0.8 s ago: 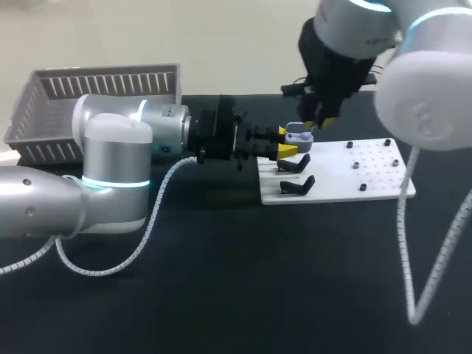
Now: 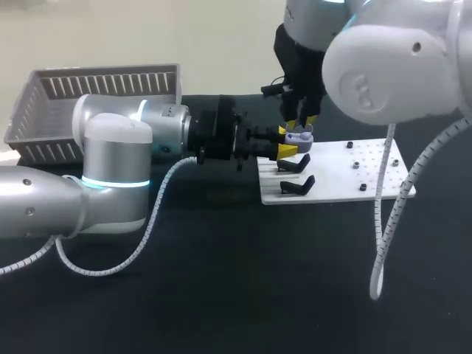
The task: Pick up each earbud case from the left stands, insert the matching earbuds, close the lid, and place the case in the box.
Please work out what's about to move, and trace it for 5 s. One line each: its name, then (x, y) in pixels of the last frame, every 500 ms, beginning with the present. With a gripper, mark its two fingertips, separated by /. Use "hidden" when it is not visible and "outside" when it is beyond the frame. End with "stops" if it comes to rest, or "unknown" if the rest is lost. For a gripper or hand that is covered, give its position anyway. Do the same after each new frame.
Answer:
lavender earbud case: (299, 138) (299, 138) (299, 138) (299, 138) (299, 138) (299, 138) (299, 138) (299, 140) (299, 141) (296, 137) (271, 119)
lavender earbud: (299, 129) (297, 131) (295, 133) (294, 135) (293, 136) (293, 136) (293, 136) hidden hidden hidden hidden
robot's left gripper: (296, 140)/(296, 151) (296, 140)/(296, 151) (296, 140)/(296, 151) (296, 140)/(296, 151) (296, 140)/(296, 151) (296, 140)/(296, 151) (296, 140)/(296, 151) (296, 140)/(296, 151) (296, 140)/(296, 151) (296, 139)/(296, 150) (271, 121)/(272, 132)
robot's right gripper: (294, 126)/(303, 124) (291, 130)/(300, 128) (291, 131)/(300, 129) (291, 133)/(300, 132) (288, 132)/(303, 130) (299, 97)/(345, 102) (302, 116)/(347, 120) (306, 126)/(352, 129) (309, 103)/(355, 106) (319, 103)/(367, 105) (318, 100)/(365, 105)

